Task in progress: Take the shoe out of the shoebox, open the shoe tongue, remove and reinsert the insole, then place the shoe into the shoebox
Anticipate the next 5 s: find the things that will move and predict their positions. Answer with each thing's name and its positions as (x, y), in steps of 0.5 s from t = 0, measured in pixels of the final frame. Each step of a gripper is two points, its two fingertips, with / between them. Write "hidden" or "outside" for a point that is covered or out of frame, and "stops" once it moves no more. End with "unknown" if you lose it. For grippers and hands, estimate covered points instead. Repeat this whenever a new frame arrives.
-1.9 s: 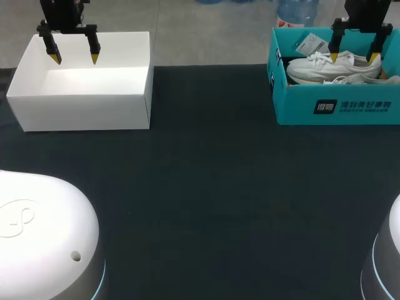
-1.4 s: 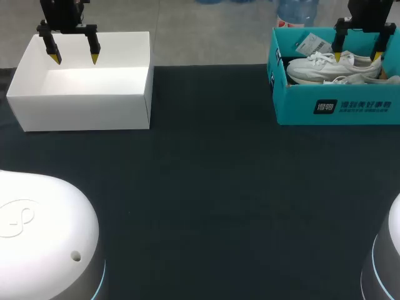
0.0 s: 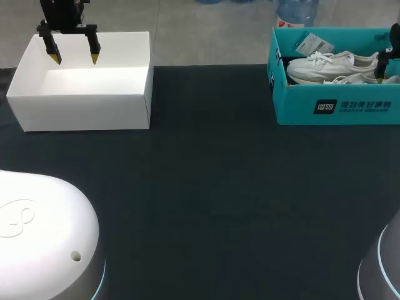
white sneaker: (351, 91) (351, 91) (351, 91) (351, 89) (354, 81) (358, 68) (362, 54) (362, 51) (361, 48) (350, 56) (324, 77)
robot's right gripper: (380, 84)/outside (378, 89)/outside (382, 94)/(399, 94) (395, 91)/(399, 91) outside outside outside outside outside outside (378, 58)/(381, 58)

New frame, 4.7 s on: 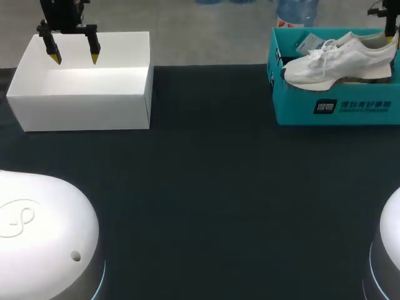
white sneaker: (342, 62) (312, 87) (286, 107) (267, 123) (248, 140) (237, 150) (234, 153) (222, 176) (217, 187) (214, 195) (214, 196)
robot's right gripper: (394, 46)/(397, 45) (364, 68)/(367, 67) (341, 87)/(344, 86) (317, 108)/(320, 108) (302, 125)/(305, 124) (296, 128)/(300, 127) (296, 128)/(299, 128) (280, 158)/(283, 158) (270, 175)/(273, 175) (265, 178)/(269, 178) (249, 166)/(277, 164)

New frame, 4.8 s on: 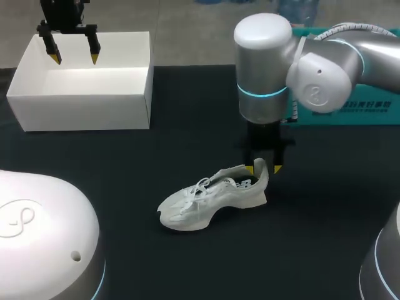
robot's right gripper: (255, 172)/(273, 171) (254, 158)/(288, 156) (257, 156)/(291, 155) (250, 151)/(282, 142) (268, 155)/(288, 133) (276, 161)/(280, 131) (277, 157)/(279, 126) (313, 173)/(308, 142) (322, 184)/(317, 152) (321, 194)/(316, 164) (320, 198)/(317, 169)

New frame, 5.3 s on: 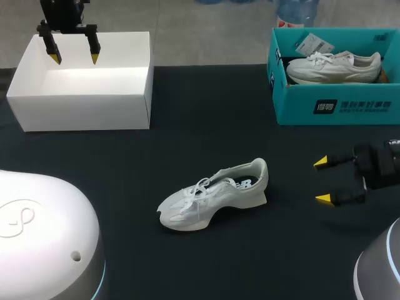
robot's right gripper: (317, 198)/(316, 169) (316, 199)/(314, 171) (315, 199)/(313, 171) (301, 190)/(296, 163) (282, 189)/(275, 163) (269, 191)/(260, 166) (263, 193)/(252, 168) (258, 197)/(247, 171) (252, 198)/(243, 176) (256, 200)/(251, 177) (261, 202)/(258, 179)

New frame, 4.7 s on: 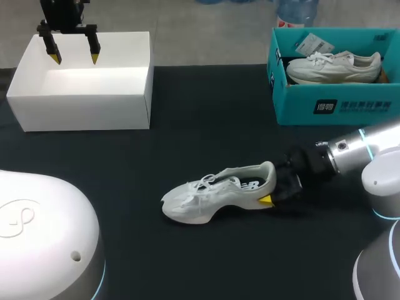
robot's left gripper: (62, 63)/(93, 63) (62, 63)/(93, 63) (62, 63)/(93, 63) (62, 63)/(93, 63) (62, 63)/(93, 63) (66, 71)/(99, 69) (78, 89)/(112, 87) (83, 102)/(118, 101) (89, 106)/(124, 106) (116, 134)/(151, 134) (145, 151)/(180, 155)

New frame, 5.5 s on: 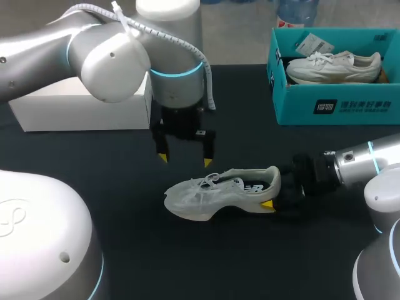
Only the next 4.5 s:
robot's left gripper: (170, 160)/(204, 164) (192, 164)/(225, 170) (213, 167)/(246, 177) (225, 166)/(255, 177) (220, 173)/(249, 185) (209, 175)/(239, 184) (200, 170)/(232, 176) (203, 175)/(218, 176) (201, 173)/(203, 173) (186, 173)/(188, 173)

